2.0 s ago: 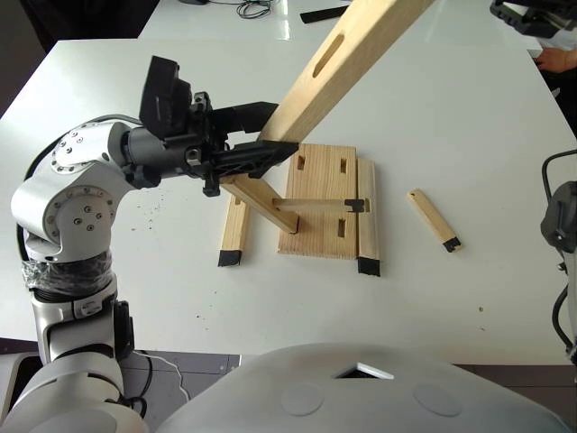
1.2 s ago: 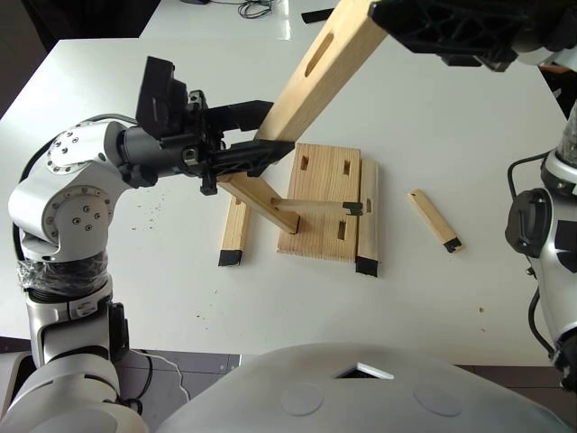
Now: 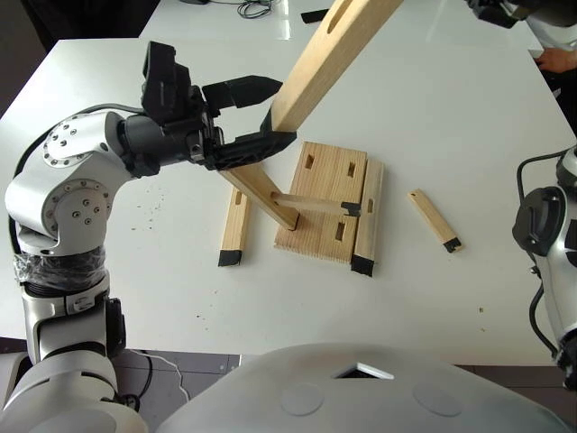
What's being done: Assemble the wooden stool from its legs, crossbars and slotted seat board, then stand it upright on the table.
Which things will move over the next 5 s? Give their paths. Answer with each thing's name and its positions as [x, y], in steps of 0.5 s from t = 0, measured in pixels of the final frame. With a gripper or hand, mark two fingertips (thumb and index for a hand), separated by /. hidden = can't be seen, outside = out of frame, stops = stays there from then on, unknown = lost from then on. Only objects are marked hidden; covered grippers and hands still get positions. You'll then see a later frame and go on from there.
slotted wooden seat board: [322, 201] [320, 201] [320, 201] [320, 201] [316, 200] [312, 199] [313, 200] [322, 203] [323, 202] [317, 193] [311, 191]
wooden leg with crossbar attached: [258, 190] [256, 189] [256, 189] [256, 189] [252, 187] [248, 184] [253, 187] [267, 199] [265, 204] [259, 193] [256, 194]
short wooden crossbar with black tape: [316, 204] [315, 204] [315, 204] [315, 204] [310, 204] [305, 203] [312, 206] [328, 213] [326, 212] [318, 200] [314, 197]
slotted wooden leg with black tape: [343, 32] [430, 72] [404, 176] [390, 180] [391, 185] [392, 189] [394, 192] [406, 192] [410, 189] [396, 181] [383, 184]
left gripper: [283, 85]/[297, 135] outside [125, 109]/[150, 97] [159, 135]/[179, 123] [173, 129]/[196, 118] [188, 122]/[213, 114] [213, 122]/[239, 116] [224, 139]/[248, 130] [194, 148]/[216, 136] [180, 149]/[201, 135] [178, 148]/[201, 134]
right gripper: outside [441, 9]/[441, 39] [390, 146]/[391, 172] [384, 152]/[379, 175] [385, 159]/[382, 185] [386, 167]/[384, 195] [386, 172]/[386, 203] [396, 174]/[400, 205] [399, 172]/[404, 202] [384, 164]/[387, 192] [369, 169]/[371, 198]

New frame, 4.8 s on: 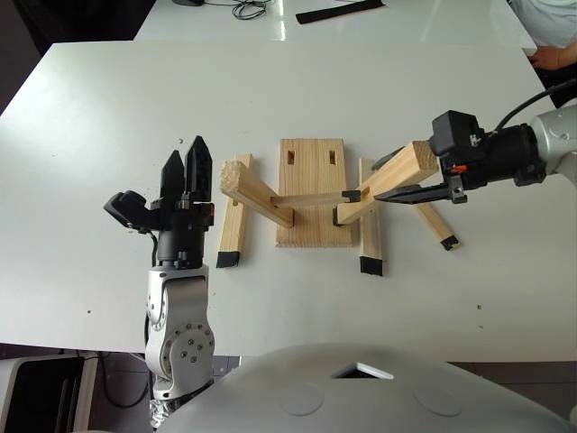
slotted wooden seat board: [313, 191] [309, 189] [309, 189] [304, 187] [304, 185] [304, 184] [302, 184] [301, 183] [300, 182] [292, 181] [293, 179]
wooden leg with crossbar attached: [257, 195] [253, 192] [255, 191] [245, 189] [242, 186] [240, 184] [237, 182] [234, 179] [231, 176] [226, 174] [228, 169]
short wooden crossbar with black tape: [316, 198] [312, 194] [313, 194] [303, 192] [300, 190] [298, 188] [295, 187] [293, 186] [291, 184] [284, 183] [284, 180]
slotted wooden leg with black tape: [386, 183] [380, 185] [374, 183] [366, 182] [364, 181] [361, 179] [356, 177] [352, 176] [348, 174] [339, 174] [339, 172]
left gripper: [176, 150]/[199, 135] [181, 145]/[205, 132] [196, 144]/[225, 134] [136, 134]/[158, 116] [197, 94]/[226, 84] [267, 94]/[298, 94] [283, 122]/[307, 121] [294, 140]/[311, 138] [306, 159]/[315, 155] outside [171, 149]/[179, 144]
right gripper: [371, 168]/[373, 198] [366, 170]/[368, 199] [358, 170]/[361, 198] [351, 168]/[352, 197] [349, 167]/[349, 196] [347, 165]/[346, 194] [342, 163]/[341, 191] [337, 161]/[336, 190] [333, 160]/[332, 188] [325, 159]/[324, 187] [325, 157]/[323, 184]

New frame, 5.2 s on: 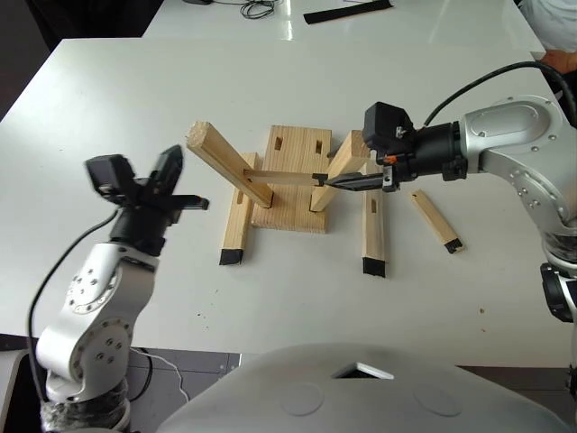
slotted wooden seat board: [295, 178] [302, 184] [309, 188] [308, 186] [302, 186] [297, 186] [305, 194] stops
wooden leg with crossbar attached: [230, 167] [243, 176] [254, 183] [253, 179] [250, 179] [246, 180] [252, 197] stops
short wooden crossbar with black tape: [286, 179] [299, 186] [309, 191] [309, 189] [306, 190] [303, 190] [309, 199] stops
slotted wooden leg with black tape: [341, 170] [356, 177] [368, 181] [367, 180] [364, 181] [361, 181] [369, 185] stops
left gripper: [171, 149]/[179, 144] [161, 152]/[168, 148] [167, 155]/[175, 152] [227, 155]/[234, 152] [226, 156]/[233, 152] [225, 156]/[232, 152] [199, 149]/[206, 145] outside outside [267, 82]/[274, 80] [189, 101]/[196, 101]
right gripper: [327, 155]/[324, 182] [341, 162]/[340, 189] [352, 167]/[352, 194] [351, 165]/[350, 194] [347, 167]/[346, 196] [343, 169]/[343, 198] [343, 153]/[340, 200] [404, 0]/[403, 32] [367, 53]/[365, 72] [330, 106]/[327, 111] [368, 102]/[366, 107]

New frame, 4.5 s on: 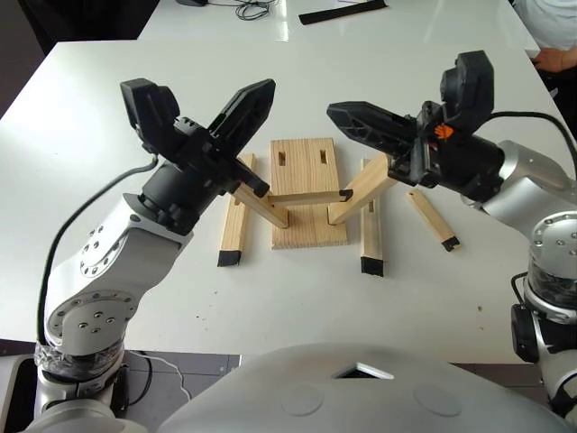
slotted wooden seat board: [306, 192] [305, 192] [305, 192] [307, 192] [307, 199] [310, 202] [311, 205] [296, 203] [288, 201] stops
wooden leg with crossbar attached: [253, 194] [252, 193] [252, 192] [252, 192] [234, 182] [230, 158] [226, 153] [230, 129] [237, 115] [238, 111] [242, 110]
short wooden crossbar with black tape: [310, 198] [309, 198] [308, 198] [309, 198] [289, 204] [266, 190] [256, 185] [242, 168] [235, 154] [231, 149] [233, 148]
slotted wooden leg with black tape: [370, 184] [368, 184] [367, 184] [369, 186] [344, 209] [299, 218] [275, 221] [233, 200] [209, 183] [201, 178] [201, 174]
slotted wooden leg with black tape: [236, 209] [236, 209] [236, 209] [236, 209] [236, 209] [231, 209] [228, 207] [218, 202] [214, 200] stops
left gripper: [267, 82]/[274, 80] [189, 101]/[196, 101] [111, 120]/[117, 121] [279, 256]/[283, 259] [268, 217]/[272, 220] [262, 202]/[266, 204] [262, 205]/[266, 208] [257, 189]/[260, 191] [247, 162]/[250, 166] [236, 191]/[240, 194] [230, 241]/[234, 244]
right gripper: [330, 106]/[327, 111] [368, 102]/[366, 107] [407, 99]/[404, 103] [352, 193]/[352, 198] [343, 198]/[343, 203] [353, 156]/[350, 159] [351, 160]/[352, 165] [354, 181]/[354, 185] [353, 167]/[353, 171] [353, 155]/[352, 159] [352, 155]/[351, 158]

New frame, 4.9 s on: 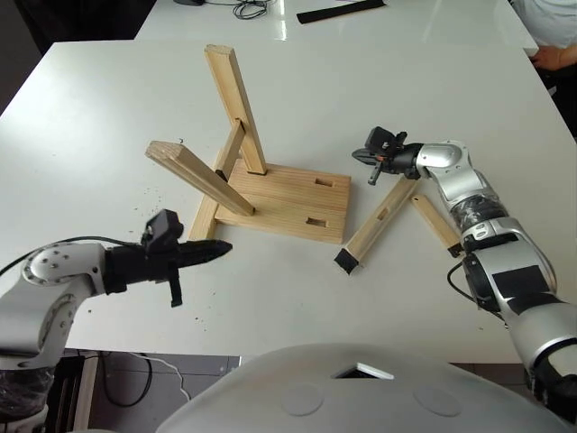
slotted wooden seat board: [286, 200] [290, 202] [294, 203] [296, 206] [297, 213] [302, 211] stops
wooden leg with crossbar attached: [236, 111] [263, 108] [290, 105] [318, 106] [341, 120] [345, 118] stops
short wooden crossbar with black tape: [230, 150] [245, 141] [260, 132] [276, 126] [294, 132] [299, 131] stops
slotted wooden leg with black tape: [199, 178] [209, 159] [219, 140] [231, 124] [247, 120] [253, 119] stops
left gripper: [228, 244]/[233, 246] [237, 230]/[242, 233] [246, 216]/[251, 219] [254, 205]/[258, 208] [253, 203]/[258, 205] [248, 201]/[252, 203] [237, 186]/[245, 189] [217, 172]/[233, 173] [197, 185]/[220, 181] [176, 199]/[206, 190] [164, 203]/[199, 192]
right gripper: [353, 152]/[352, 155] [347, 168]/[346, 172] [341, 184]/[341, 188] [335, 202]/[336, 206] [335, 219]/[336, 224] [346, 205]/[346, 209] [365, 177]/[364, 180] [392, 156]/[388, 162] [411, 179]/[402, 189] [430, 202]/[416, 216] [442, 219]/[425, 238]

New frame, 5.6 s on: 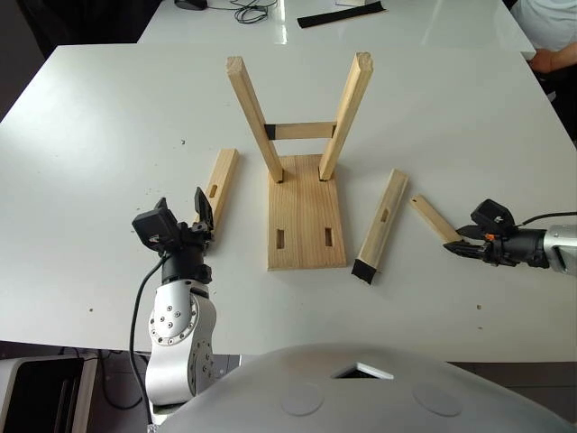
short wooden crossbar with black tape: [441, 224] [434, 215] hidden hidden [362, 19] [338, 51] [332, 72] [326, 92] [322, 103] [246, 169] [195, 174]
left gripper: [164, 197]/[198, 187] [165, 184]/[199, 175] [32, 73]/[59, 49] outside [288, 0]/[321, 7] [313, 10]/[343, 29] [323, 36]/[345, 56] [334, 61]/[347, 83] [335, 75]/[346, 97] [257, 153]/[264, 170] [209, 162]/[213, 180]
right gripper: [456, 231]/[444, 245] [451, 222]/[440, 232] outside outside [370, 22]/[367, 39] [360, 65]/[359, 95] [359, 88]/[360, 116] [358, 110]/[362, 137] [358, 123]/[363, 152] [390, 126]/[388, 153] [401, 129]/[391, 154]
human hand: [528, 61]/[532, 69] [526, 60]/[530, 68] outside outside outside outside outside outside outside [535, 60]/[543, 75] [532, 58]/[538, 70]

